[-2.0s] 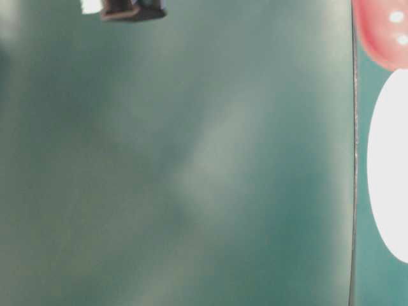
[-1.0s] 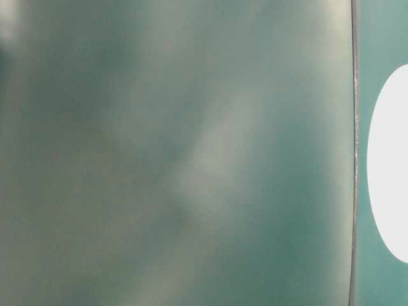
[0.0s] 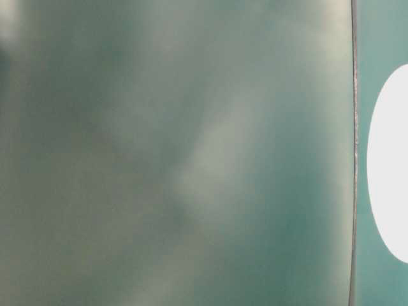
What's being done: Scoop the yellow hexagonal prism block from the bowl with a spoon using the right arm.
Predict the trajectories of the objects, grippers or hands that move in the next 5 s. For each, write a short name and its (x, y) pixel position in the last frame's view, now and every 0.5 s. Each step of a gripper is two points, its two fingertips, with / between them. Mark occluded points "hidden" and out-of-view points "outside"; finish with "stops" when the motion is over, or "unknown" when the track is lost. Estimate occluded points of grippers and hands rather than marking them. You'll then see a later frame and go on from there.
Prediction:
robot's right gripper: outside outside outside outside outside outside outside outside outside outside (299, 26)/(302, 36)

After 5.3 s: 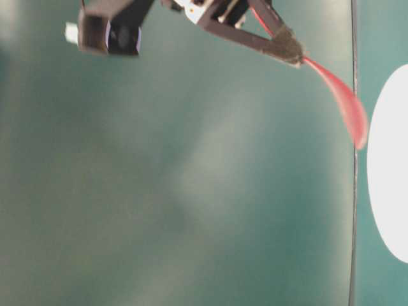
red spoon: (330, 82) (349, 82) (369, 82) (384, 93) (393, 121) (394, 140) (393, 145) (385, 146) (329, 145) (195, 130) (184, 127)
yellow hexagonal block: hidden hidden hidden hidden hidden hidden hidden hidden (341, 195) (199, 181) (188, 178)
robot's right gripper: (292, 58)/(300, 61) (323, 78)/(330, 78) (359, 79)/(360, 78) (383, 91)/(380, 90) (381, 133)/(376, 128) (377, 151)/(370, 143) (378, 147)/(370, 139) (374, 145)/(365, 138) (289, 133)/(290, 129) (148, 101)/(163, 104) (147, 101)/(162, 104)

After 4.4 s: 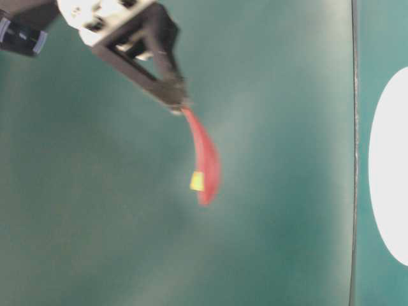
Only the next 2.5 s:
red spoon: (197, 131) (184, 127) (184, 127) (182, 128) stops
yellow hexagonal block: (201, 182) (188, 178) (188, 178) (187, 179) stops
robot's right gripper: (155, 104)/(169, 106) (147, 101)/(162, 104) (148, 101)/(162, 104) (148, 101)/(161, 104) (145, 103)/(159, 106) (145, 103)/(159, 106)

